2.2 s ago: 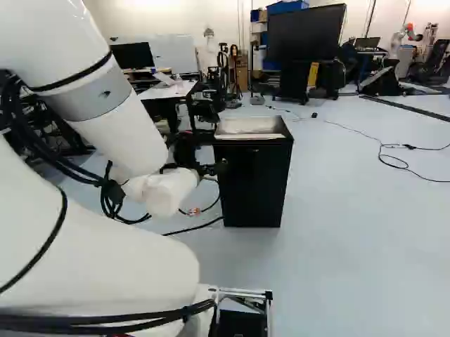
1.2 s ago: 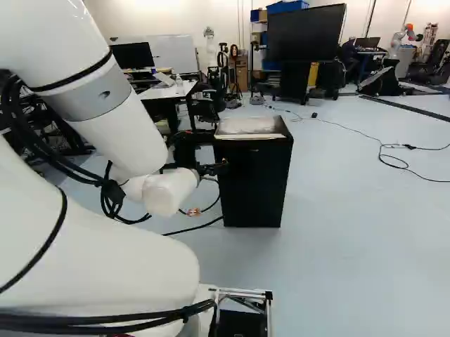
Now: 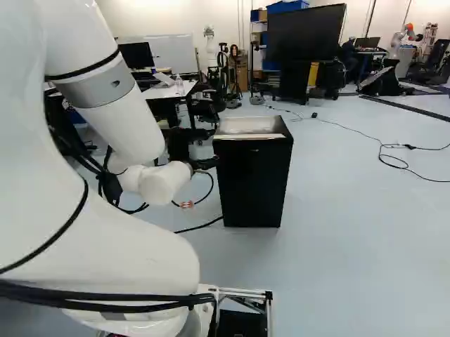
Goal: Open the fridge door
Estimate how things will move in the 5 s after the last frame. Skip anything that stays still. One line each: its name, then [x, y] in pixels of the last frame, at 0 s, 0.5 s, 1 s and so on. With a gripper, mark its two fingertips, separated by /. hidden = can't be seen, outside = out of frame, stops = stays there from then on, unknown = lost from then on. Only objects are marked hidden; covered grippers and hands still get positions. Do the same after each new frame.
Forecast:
robot's right gripper: [186, 157]/[216, 158] [183, 154]/[212, 156] [179, 151]/[208, 154] [178, 150]/[205, 154] [179, 150]/[204, 155] [184, 148]/[207, 154] [192, 147]/[212, 155] [201, 147]/[219, 156] [205, 145]/[222, 155] [208, 144]/[225, 155] [212, 144]/[228, 155]

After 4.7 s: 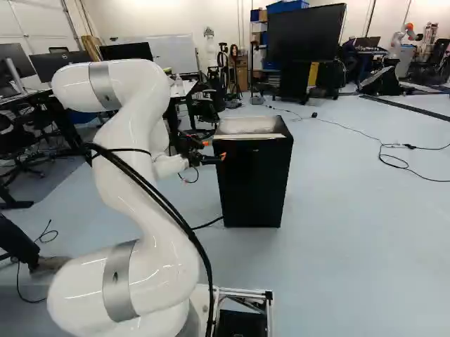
black mini fridge door: [253, 183] [253, 183] [253, 183] [254, 187] [254, 190] [255, 192] [257, 194] [259, 197] [264, 200] [269, 204] [275, 206]
robot's right gripper: [210, 144]/[226, 155] [213, 144]/[230, 155] [217, 144]/[233, 155] [217, 148]/[234, 159] [216, 154]/[234, 164] [216, 159]/[235, 170] [219, 163]/[239, 174] [224, 170]/[245, 183] [234, 177]/[256, 192] [248, 184]/[269, 203] [266, 191]/[285, 216]

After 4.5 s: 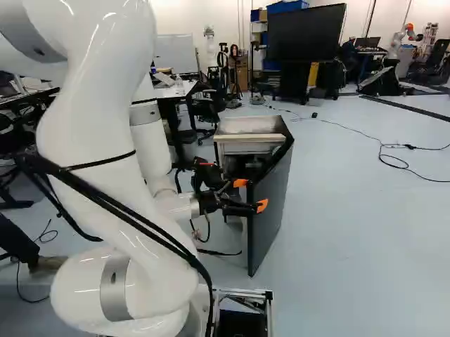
black mini fridge door: [269, 204] [275, 206] [280, 208] [288, 210] [297, 211] [305, 212] [311, 211] stops
robot's right gripper: [248, 184]/[269, 203] [266, 191]/[285, 216] [284, 194]/[300, 224] [302, 193]/[314, 226] [320, 193]/[329, 227] [338, 192]/[345, 228] [356, 192]/[360, 228] [355, 195]/[360, 232] [338, 196]/[348, 233] [315, 189]/[332, 221] [290, 182]/[313, 208]

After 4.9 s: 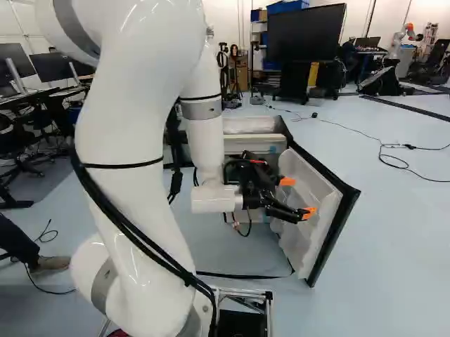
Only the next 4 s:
robot's right gripper: [295, 184]/[317, 211] [271, 178]/[296, 199] [255, 176]/[281, 192] [251, 174]/[278, 189] [242, 170]/[269, 183] [225, 164]/[254, 174] [208, 161]/[238, 166] [198, 161]/[229, 163] [194, 161]/[225, 161]

